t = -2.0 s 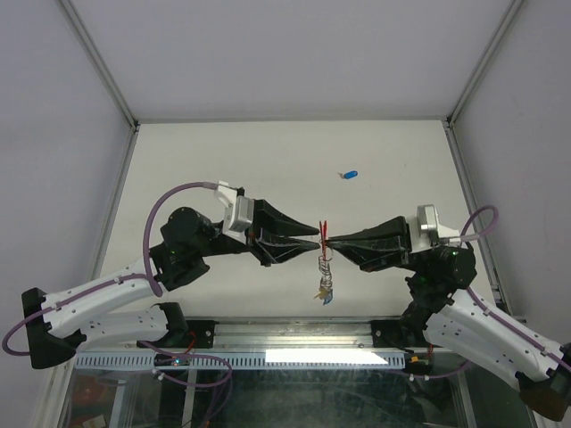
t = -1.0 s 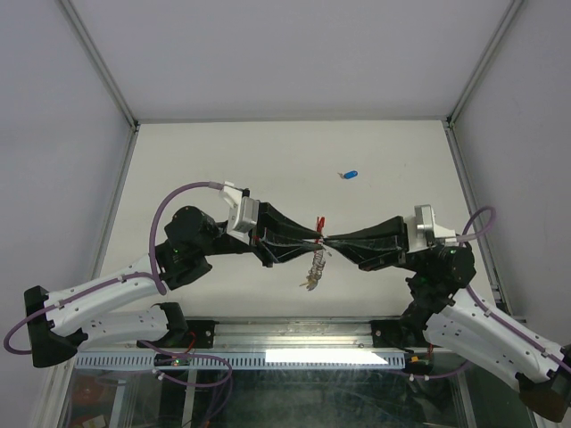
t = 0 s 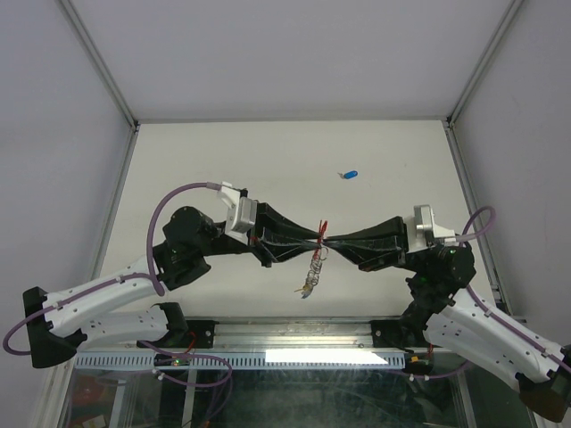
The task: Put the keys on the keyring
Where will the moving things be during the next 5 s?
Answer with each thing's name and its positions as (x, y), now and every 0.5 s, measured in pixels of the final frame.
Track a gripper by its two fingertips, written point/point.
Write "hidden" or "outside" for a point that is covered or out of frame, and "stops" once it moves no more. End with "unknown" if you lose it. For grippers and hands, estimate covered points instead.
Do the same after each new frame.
large keyring with red handle: (318, 252) (322, 250) (324, 251) (321, 270) (324, 292) (327, 300) (327, 300) (323, 300) (316, 298) (309, 295) (303, 293)
blue-tagged key: (306, 293) (321, 288) (327, 285) (318, 295) (304, 284) (296, 274) (295, 275) (292, 275) (284, 274) (273, 271) (264, 269)
yellow-tagged key: (307, 288) (320, 284) (324, 281) (313, 289) (310, 278) (310, 270) (310, 270) (307, 270) (297, 260) (279, 236) (264, 217)
yellow-tagged key: (302, 290) (317, 285) (320, 283) (306, 289) (299, 286) (298, 282) (298, 283) (296, 282) (289, 282) (278, 282) (269, 282)
robot's left gripper: (321, 236)/(321, 243) (323, 239)/(323, 241) (323, 238)/(323, 240) (320, 239)/(320, 240) (320, 235)/(320, 236) (297, 216)/(302, 223) (297, 223)/(304, 232) (297, 224)/(305, 233) (291, 222)/(300, 231) (277, 225)/(286, 233) (297, 266)/(305, 277)
robot's right gripper: (324, 238)/(324, 238) (323, 238)/(323, 238) (323, 242)/(323, 239) (326, 245)/(326, 240) (318, 244)/(320, 239) (327, 235)/(334, 230) (338, 297)/(348, 297) (336, 302)/(347, 303) (327, 288)/(329, 288) (303, 248)/(308, 246) (326, 270)/(333, 269)

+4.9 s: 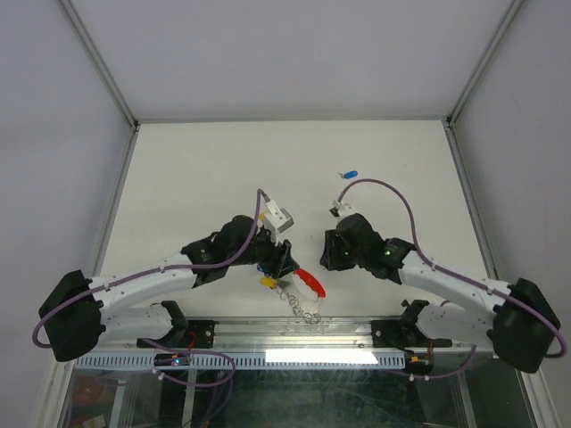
robot's left gripper: (290, 255)/(299, 266) (303, 279)/(311, 289) (306, 278)/(314, 288) (307, 277)/(315, 287) (307, 277)/(315, 287) (306, 268)/(314, 278) (296, 241)/(305, 256) (293, 255)/(303, 268) (293, 273)/(302, 283) (289, 278)/(299, 287) (289, 276)/(299, 284)
robot's right gripper: (321, 261)/(328, 260) (323, 306)/(328, 305) (316, 310)/(320, 309) (313, 314)/(317, 313) (315, 317)/(316, 316) (320, 316)/(320, 316) (298, 270)/(298, 270) (321, 291)/(327, 288) (323, 300)/(333, 298) (304, 305)/(312, 304) (304, 289)/(311, 288)

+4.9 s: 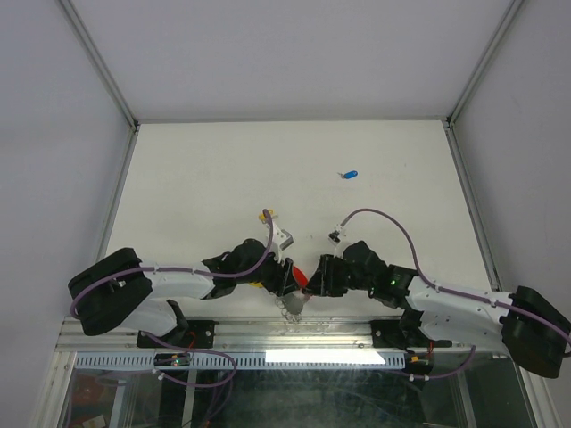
large keyring with red handle: (293, 292) (292, 288) (292, 287) (292, 287) (292, 287) (291, 282) (291, 277) (291, 271) (291, 266) (290, 260) (290, 255)
robot's left gripper: (290, 278)/(300, 286) (281, 262)/(293, 269) (281, 264)/(292, 272) (281, 264)/(292, 272) (281, 263)/(292, 271) (281, 257)/(292, 266) (274, 239)/(283, 254) (268, 211)/(282, 229) (270, 201)/(284, 223) (277, 201)/(290, 228) (290, 212)/(296, 239)
robot's right gripper: (302, 291)/(309, 291) (315, 287)/(321, 286) (309, 310)/(317, 310) (303, 312)/(310, 312) (301, 311)/(304, 311) (299, 301)/(299, 301) (289, 283)/(289, 283) (282, 241)/(282, 241) (292, 220)/(292, 220) (294, 219)/(294, 219) (295, 224)/(295, 224)

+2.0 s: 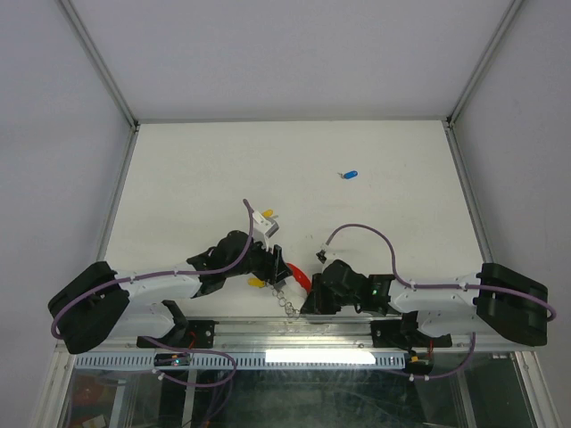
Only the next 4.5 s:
large keyring with red handle: (292, 287) (291, 282) (291, 276) (291, 271) (291, 266) (290, 260) (290, 255) (290, 250) (289, 244) (289, 239)
robot's left gripper: (281, 263)/(292, 271) (281, 257)/(291, 266) (274, 239)/(283, 254) (268, 211)/(282, 229) (270, 201)/(284, 223) (277, 201)/(291, 229) (290, 212)/(296, 239) (296, 222)/(298, 239) (299, 227)/(299, 232) (300, 233)/(300, 235)
robot's right gripper: (301, 311)/(304, 311) (299, 300)/(299, 300) (289, 283)/(289, 283) (282, 240)/(282, 240) (292, 219)/(292, 219) (294, 219)/(294, 219) (295, 224)/(295, 224) (295, 225)/(295, 225) (295, 229)/(295, 229) (298, 227)/(299, 230)

